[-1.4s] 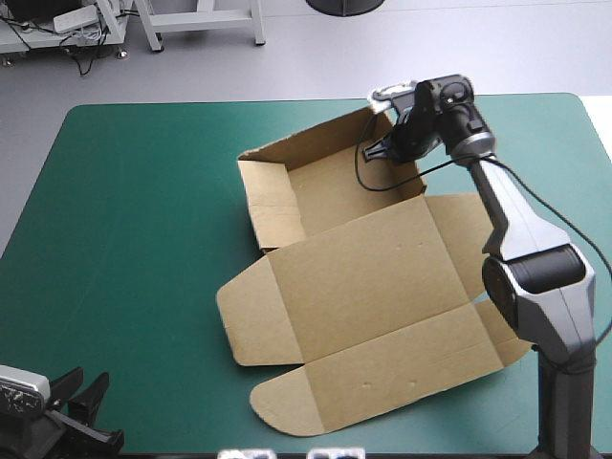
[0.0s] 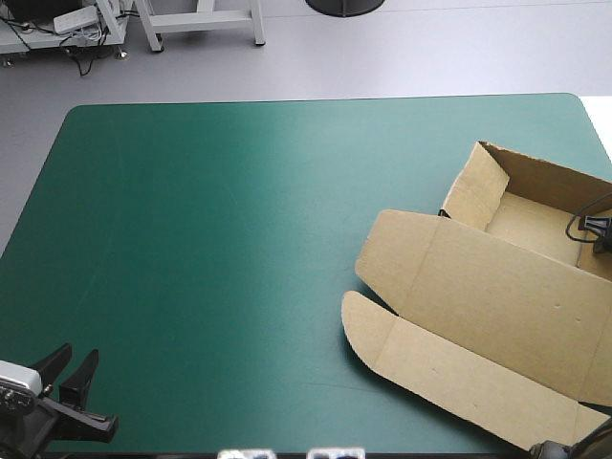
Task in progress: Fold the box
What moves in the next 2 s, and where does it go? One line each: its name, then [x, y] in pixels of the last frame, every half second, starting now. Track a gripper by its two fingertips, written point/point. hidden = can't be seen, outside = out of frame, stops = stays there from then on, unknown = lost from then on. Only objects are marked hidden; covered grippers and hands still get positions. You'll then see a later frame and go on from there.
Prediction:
brown cardboard box: [505, 293] [503, 287] [501, 281] stops
left gripper: [68, 344]/[96, 351] [60, 342]/[88, 348] [52, 339]/[81, 345] [53, 342]/[72, 345] [83, 358]/[97, 361]
right gripper: [606, 251]/[610, 252] outside outside [580, 344]/[593, 342] [527, 344]/[536, 342]

